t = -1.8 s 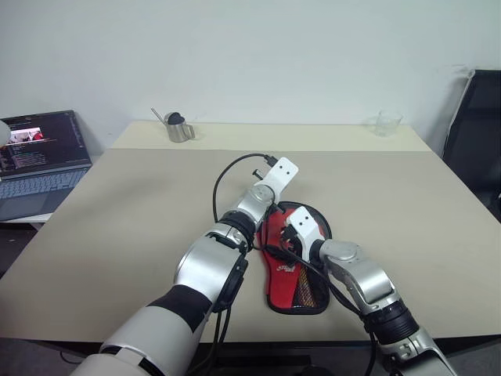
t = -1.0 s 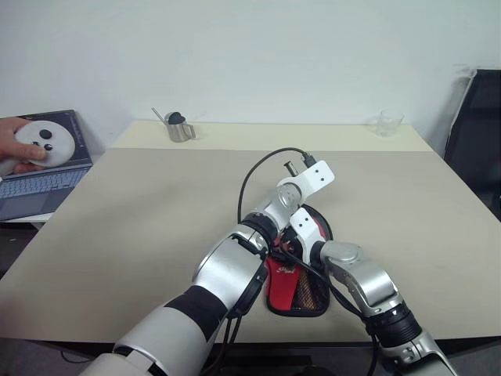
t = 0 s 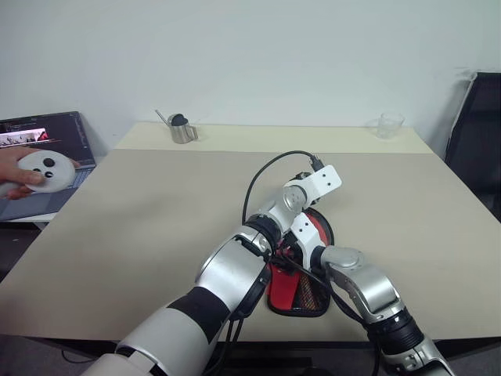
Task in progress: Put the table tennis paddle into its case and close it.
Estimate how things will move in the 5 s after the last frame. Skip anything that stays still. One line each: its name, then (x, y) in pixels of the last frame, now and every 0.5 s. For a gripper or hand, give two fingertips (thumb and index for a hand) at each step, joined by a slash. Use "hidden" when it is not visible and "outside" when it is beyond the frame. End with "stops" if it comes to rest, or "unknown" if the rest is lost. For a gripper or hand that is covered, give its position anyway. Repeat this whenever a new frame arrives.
left gripper: (306, 175)/(319, 200) (302, 179)/(319, 203) (277, 154)/(294, 174) (283, 210)/(294, 233) (283, 214)/(296, 238) (273, 219)/(288, 242) (271, 220)/(286, 243) (277, 216)/(292, 239) (252, 200)/(262, 228) (241, 202)/(250, 229) (238, 204)/(246, 230)
right gripper: (273, 247)/(265, 256) (276, 243)/(265, 259) (294, 244)/(283, 269) (337, 185)/(319, 201) (310, 179)/(293, 192) (296, 183)/(278, 192) (290, 188)/(281, 192) (290, 188)/(277, 194) (326, 192)/(309, 206) (340, 195)/(321, 211) (329, 205)/(310, 213)

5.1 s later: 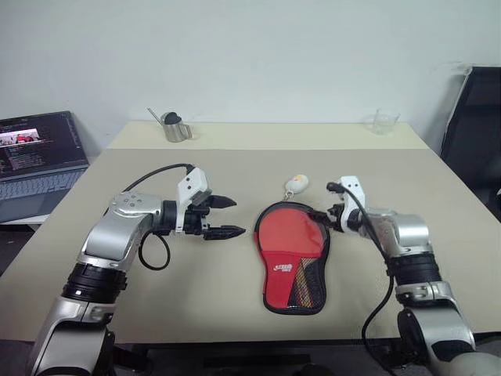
red and black paddle case: (293, 256) (292, 255) (288, 263) (282, 273) stops
white plush zipper charm: (297, 184) (297, 184) (296, 185) (294, 187) (294, 188) (294, 188) (294, 188) (294, 187) (290, 186) (289, 187) (287, 191)
left gripper: (237, 204)/(246, 230) (236, 207)/(244, 233) (235, 207)/(244, 234) (237, 207)/(246, 234) (242, 200)/(252, 226) (265, 211)/(276, 238) (277, 223)/(291, 248) (274, 224)/(289, 248) (268, 224)/(285, 248) stops
right gripper: (326, 208)/(308, 214) (318, 216)/(315, 219) (318, 222)/(314, 225) (317, 230)/(311, 234) (320, 226)/(304, 236) (321, 186)/(301, 190) (309, 179)/(292, 183) (297, 183)/(279, 191) (287, 186)/(276, 190) (280, 190)/(275, 192) (279, 195)/(270, 199)

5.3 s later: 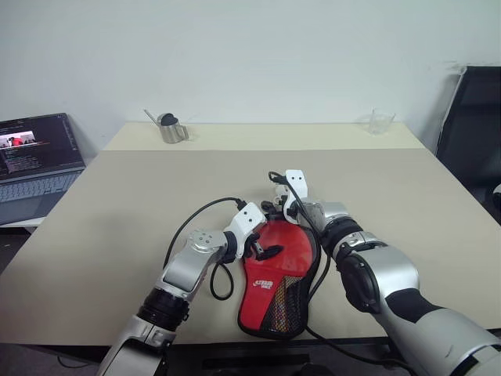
red and black paddle case: (279, 275) (284, 272) (290, 269) (292, 267) (283, 273) (276, 277) (276, 277) (280, 275) (284, 275) (294, 275) (303, 276)
white plush zipper charm: (285, 193) (288, 193) (292, 193) (293, 193) hidden hidden hidden (289, 200) (291, 200) (302, 201) (313, 201)
left gripper: (268, 224)/(283, 248) (269, 224)/(285, 248) (271, 224)/(288, 248) (275, 224)/(292, 248) (279, 224)/(295, 249) (279, 225)/(295, 250) (279, 225)/(294, 250) (279, 227)/(294, 252) (280, 229)/(295, 254) (282, 231)/(297, 256) (284, 233)/(299, 257)
right gripper: (277, 197)/(262, 204) (281, 198)/(270, 204) (284, 199)/(277, 203) (287, 200)/(282, 203) (275, 201)/(271, 205) (267, 203)/(263, 206) (268, 203)/(264, 207) (272, 204)/(268, 207) (278, 205)/(274, 209) (291, 206)/(286, 210) (302, 207)/(297, 210)
human hand: outside outside outside outside outside outside outside outside (2, 183)/(23, 197) (10, 178)/(54, 196) (20, 172)/(78, 194)

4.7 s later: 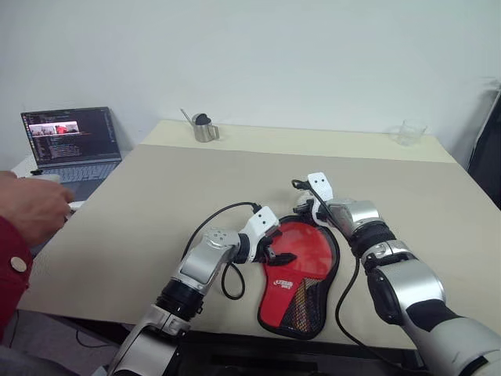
white plush zipper charm: (308, 201) (316, 201) (329, 196) (335, 197) (331, 195) (326, 191) (324, 190) (317, 189) (317, 191) (330, 196) (350, 208)
left gripper: (283, 233)/(297, 257) (286, 233)/(300, 258) (289, 233)/(302, 258) (294, 234)/(307, 259) (294, 234)/(307, 260) (294, 234)/(306, 260) (292, 235)/(306, 260) (292, 235)/(305, 261) (297, 235)/(312, 259) (300, 234)/(315, 258) (302, 235)/(317, 259)
right gripper: (297, 207)/(293, 210) (305, 207)/(301, 210) (316, 204)/(312, 207) (323, 197)/(306, 206) (330, 190)/(313, 198) (338, 183)/(321, 189) (322, 189)/(308, 196) (310, 195)/(303, 198) (309, 198)/(305, 200) (323, 204)/(319, 207) (344, 216)/(339, 219)
human hand: (15, 175)/(74, 196) (23, 170)/(81, 193) (12, 164)/(76, 186) (0, 175)/(57, 193) (0, 170)/(59, 186) (0, 161)/(60, 177) (16, 149)/(71, 174) (20, 162)/(71, 185) (25, 167)/(77, 190) (21, 190)/(80, 214) (17, 211)/(81, 236)

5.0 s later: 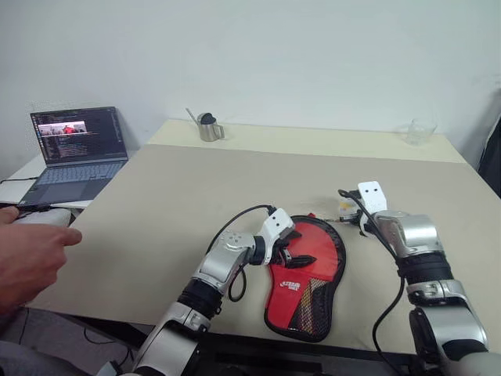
white plush zipper charm: (350, 208) (362, 224) (369, 238) (369, 259) (371, 270) (374, 270) (375, 272) (375, 274) (375, 276) (376, 306) (376, 337)
left gripper: (302, 235)/(317, 259) (304, 234)/(318, 258) (307, 232)/(322, 256) (312, 231)/(326, 255) (315, 231)/(330, 255) (316, 232)/(331, 256) (318, 232)/(333, 256) (319, 232)/(334, 256) (319, 231)/(335, 255) (323, 231)/(339, 255) (326, 231)/(342, 255)
right gripper: (344, 216)/(339, 219) (360, 234)/(356, 237) (373, 250)/(369, 258) (371, 267)/(370, 277) (377, 272)/(370, 298) (379, 253)/(374, 283) (377, 257)/(375, 285) (376, 264)/(376, 284) (377, 271)/(377, 282) (379, 302)/(379, 314) (382, 334)/(381, 346)
human hand: (17, 211)/(81, 236) (0, 254)/(61, 270) (0, 295)/(34, 305) outside outside outside outside outside outside outside outside

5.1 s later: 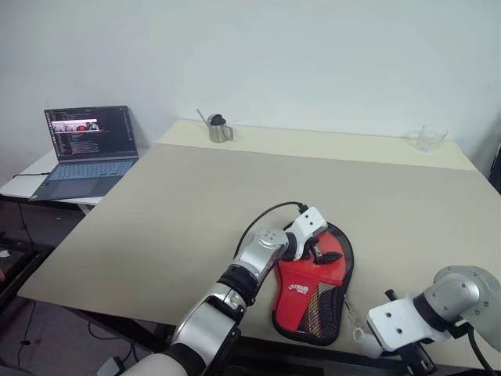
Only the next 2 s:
red and black paddle case: (313, 281) (313, 281) (313, 281) (307, 279) (303, 278)
white plush zipper charm: (377, 343) hidden (349, 371) (316, 359) (316, 357)
left gripper: (327, 231)/(343, 255) (328, 232)/(344, 256) (327, 232)/(343, 256) (310, 205)/(324, 231) (297, 185)/(309, 211)
right gripper: (382, 340)/(381, 352) (381, 369)/(384, 374) (366, 355)/(384, 374) (379, 279)/(390, 310) (390, 223)/(393, 260)

